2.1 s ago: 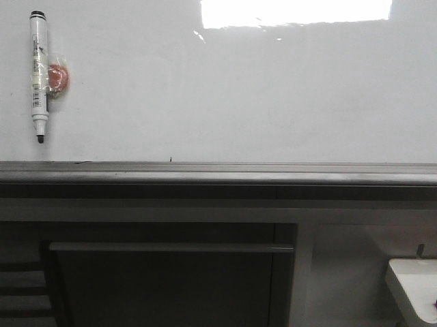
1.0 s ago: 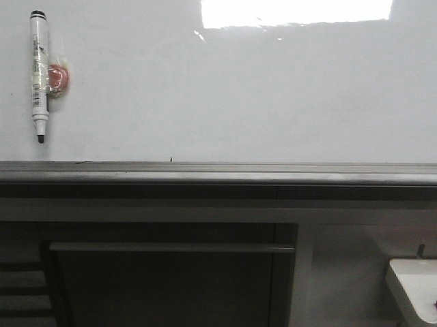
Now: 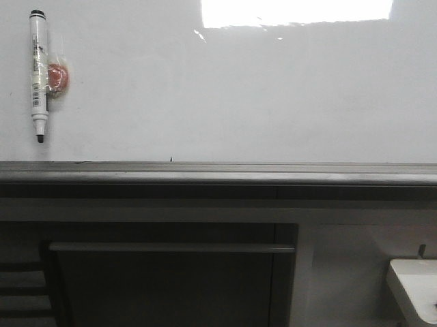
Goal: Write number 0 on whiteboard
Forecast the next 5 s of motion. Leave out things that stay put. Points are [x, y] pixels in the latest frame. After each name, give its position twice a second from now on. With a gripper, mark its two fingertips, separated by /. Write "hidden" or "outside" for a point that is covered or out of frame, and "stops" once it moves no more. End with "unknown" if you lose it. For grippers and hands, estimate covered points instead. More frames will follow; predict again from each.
white marker with taped red magnet: [42, 76] [42, 76] [42, 76] [42, 76] [42, 76] [47, 73] [73, 58] [143, 31] [148, 44] [152, 56] [155, 62]
left gripper: outside outside outside outside [59, 99]/[8, 96] [75, 102]/[33, 98] [83, 103]/[54, 97] [128, 97]/[109, 71] [132, 107]/[114, 78] [136, 116]/[119, 85] [140, 119]/[124, 86]

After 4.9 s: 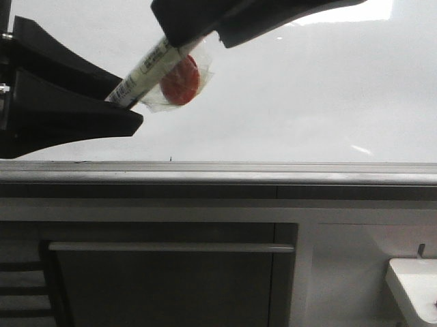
white marker with taped red magnet: [156, 66] [152, 48] [164, 39] [207, 29] [203, 31] [178, 56] [178, 10] [209, 23] [178, 75] [160, 34] [153, 40]
left gripper: [139, 123]/[123, 91] [139, 93]/[119, 61] [119, 45]/[89, 31] outside outside outside outside outside outside outside [96, 56]/[70, 15]
right gripper: [171, 33]/[223, 37] [185, 21]/[211, 24] [198, 12]/[223, 14] [238, 6]/[258, 8] [227, 10]/[249, 14] [195, 34]/[214, 37] outside outside [195, 49]/[214, 52] [179, 10]/[199, 13] [175, 9]/[195, 13]

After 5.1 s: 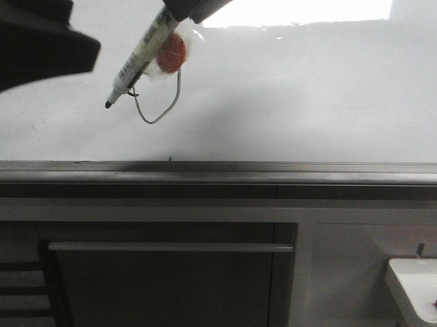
white marker with taped red magnet: [152, 44] [147, 43] [104, 45] [36, 50] [36, 57] [37, 64] [37, 70] stops
left gripper: [96, 56]/[70, 15] [134, 85]/[108, 53] [115, 90]/[98, 59] [59, 81]/[56, 44] [50, 60]/[38, 33] [41, 39]/[21, 22] [34, 22]/[7, 14] outside outside outside outside
right gripper: [175, 11]/[195, 15] [166, 14]/[188, 18] outside outside outside outside outside outside outside outside outside

